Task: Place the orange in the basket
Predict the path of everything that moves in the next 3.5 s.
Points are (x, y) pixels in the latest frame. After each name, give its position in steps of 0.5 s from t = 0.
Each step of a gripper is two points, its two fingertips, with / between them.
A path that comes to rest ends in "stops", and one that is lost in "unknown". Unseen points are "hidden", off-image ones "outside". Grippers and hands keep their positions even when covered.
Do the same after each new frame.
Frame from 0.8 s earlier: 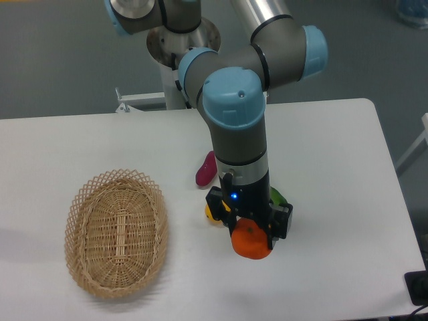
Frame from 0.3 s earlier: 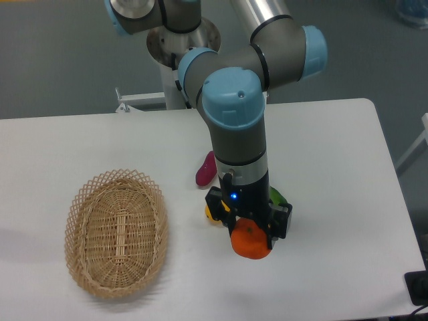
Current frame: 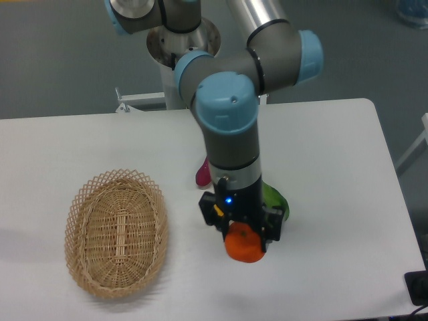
orange: (245, 243) (174, 250) (132, 250) (123, 247) stops
gripper: (264, 246)/(236, 239) (196, 261)/(168, 259) (141, 250)/(118, 244) (135, 251)/(114, 244) (137, 250)/(113, 243) (140, 250)/(107, 240) (143, 252)/(107, 242) (159, 244)/(124, 229)

